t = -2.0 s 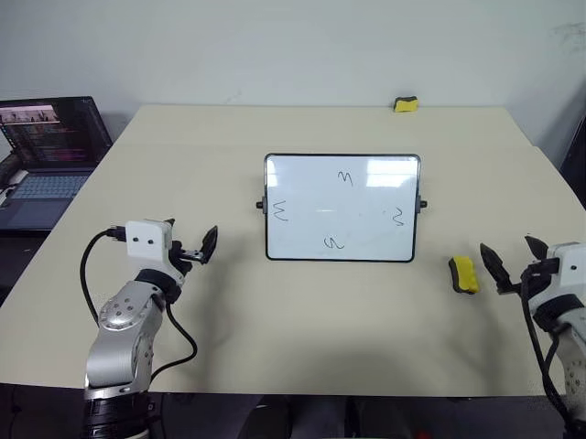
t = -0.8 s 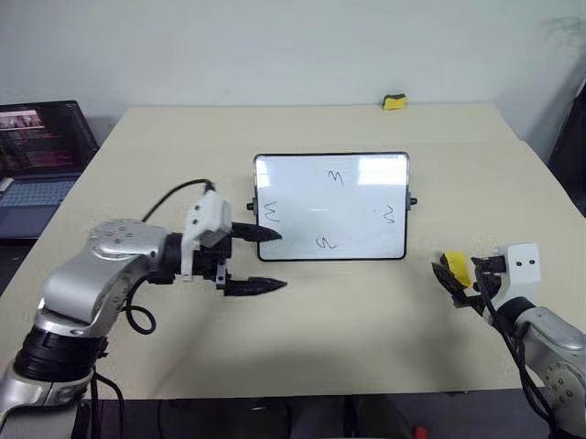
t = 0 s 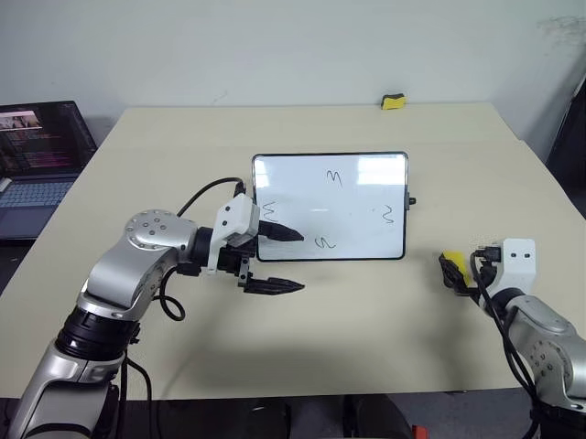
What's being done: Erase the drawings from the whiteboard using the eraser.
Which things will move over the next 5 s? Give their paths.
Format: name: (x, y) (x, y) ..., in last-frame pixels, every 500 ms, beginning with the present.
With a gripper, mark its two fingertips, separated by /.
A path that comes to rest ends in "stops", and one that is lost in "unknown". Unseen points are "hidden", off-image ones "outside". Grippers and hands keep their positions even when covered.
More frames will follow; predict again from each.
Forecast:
yellow and black eraser: (454, 269) (455, 268) (458, 256) (431, 216) (377, 176) (342, 169) (320, 184) (321, 175) (322, 169) (329, 195) (334, 166)
left gripper: (304, 239)/(305, 286) (303, 238)/(305, 286) (287, 218)/(300, 259) (262, 196)/(288, 227) (251, 189)/(280, 217) (249, 186)/(278, 213) (250, 187)/(278, 214) (249, 187)/(277, 214) (249, 188)/(277, 215) stops
right gripper: (439, 256)/(466, 256) (440, 256)/(466, 255) (442, 247)/(467, 245) (416, 210)/(440, 209) (364, 172)/(385, 167) (332, 168)/(350, 160) (310, 188)/(326, 175) (312, 179)/(328, 166) (313, 173)/(329, 160) (320, 198)/(335, 186) (324, 169)/(342, 159)

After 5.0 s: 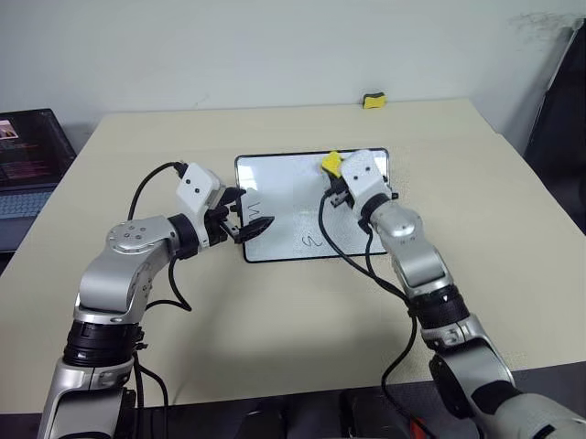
yellow and black eraser: (334, 166) (327, 187) (320, 202) (331, 183) (359, 216) (385, 253) (397, 209) (389, 198) (370, 218) (369, 214) (375, 218)
left gripper: (247, 191)/(275, 218) (247, 191)/(275, 218) (247, 191)/(275, 218) (241, 190)/(271, 215) (232, 194)/(264, 217) (238, 216)/(266, 242) (272, 209)/(294, 243) (285, 207)/(304, 244) (278, 207)/(296, 242) (273, 207)/(292, 241) (273, 207)/(292, 241)
right gripper: (324, 169)/(342, 159) (319, 191)/(333, 179) (310, 207)/(326, 193) (316, 184)/(337, 175) (340, 215)/(365, 209) (363, 252)/(387, 241) (380, 206)/(402, 200) (376, 194)/(397, 189) (356, 216)/(377, 211) (355, 212)/(376, 207) (363, 217)/(384, 213)

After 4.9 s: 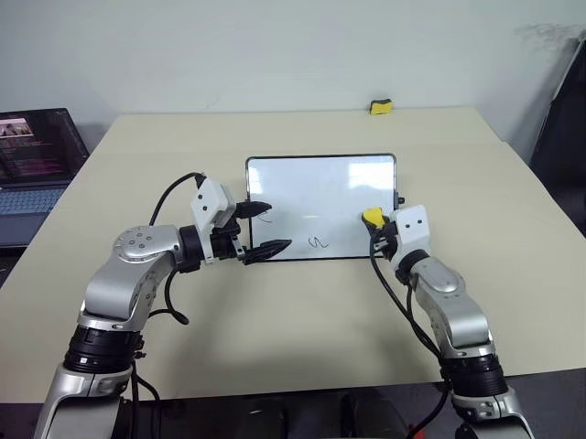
yellow and black eraser: (375, 220) (375, 210) (384, 216) (378, 217) (372, 217) (356, 236) (317, 209) (285, 193) (278, 187) (274, 186) (269, 210)
left gripper: (273, 207)/(292, 241) (273, 206)/(292, 241) (273, 207)/(292, 241) (267, 209)/(288, 241) (262, 211)/(284, 241) (229, 214)/(257, 238) (203, 224)/(234, 244) (202, 228)/(233, 249) (205, 230)/(235, 251) (207, 230)/(237, 252) (209, 233)/(239, 253)
right gripper: (363, 219)/(384, 215) (363, 209)/(385, 205) (372, 212)/(393, 210) (363, 213)/(385, 209) (354, 213)/(378, 207) (336, 235)/(357, 224) (304, 214)/(316, 198) (277, 200)/(286, 183) (270, 194)/(276, 176) (265, 194)/(269, 176) (261, 218)/(266, 198)

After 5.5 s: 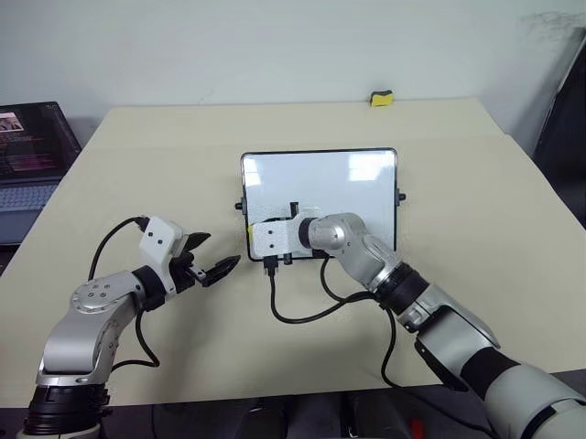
yellow and black eraser: (264, 235) (265, 221) (279, 212) (279, 193) (266, 217) (311, 192) (353, 249) (343, 202) (322, 226) (328, 231) (327, 242)
left gripper: (211, 235)/(241, 255) (213, 234)/(242, 254) (213, 233)/(243, 254) (216, 233)/(245, 254) (217, 233)/(245, 254) (234, 223)/(261, 250) (257, 240)/(276, 274) (252, 238)/(270, 271) (246, 240)/(264, 271) stops
right gripper: (257, 241)/(263, 221) (257, 229)/(263, 209) (270, 220)/(274, 201) (270, 201)/(274, 182) (258, 225)/(263, 205) (291, 193)/(310, 179) (341, 254)/(351, 238) (333, 208)/(342, 191) (313, 234)/(317, 216) (320, 239)/(322, 221) (319, 250)/(318, 231)

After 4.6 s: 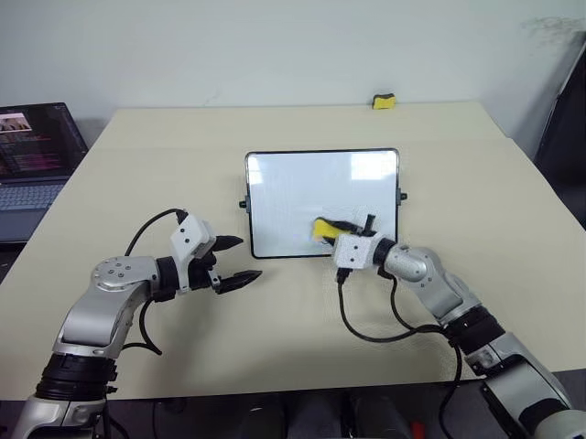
yellow and black eraser: (331, 230) (326, 245) (325, 217) (342, 209) (333, 251) (355, 217) (349, 219) (374, 239) (437, 267) (440, 262) (441, 265)
left gripper: (244, 241)/(263, 272) (244, 241)/(263, 272) (244, 241)/(263, 272) (247, 240)/(266, 272) (248, 240)/(266, 272) (248, 240)/(267, 272) (251, 240)/(269, 272) (289, 221)/(303, 261) (346, 235)/(348, 281) (365, 241)/(363, 289) (361, 243)/(362, 289)
right gripper: (322, 238)/(324, 219) (318, 252)/(317, 234) (317, 224)/(319, 205) (331, 214)/(338, 196) (325, 258)/(324, 241) (347, 224)/(349, 206) (341, 226)/(345, 208) (361, 241)/(378, 229) (423, 261)/(447, 259) (427, 253)/(451, 250) (426, 258)/(455, 252)

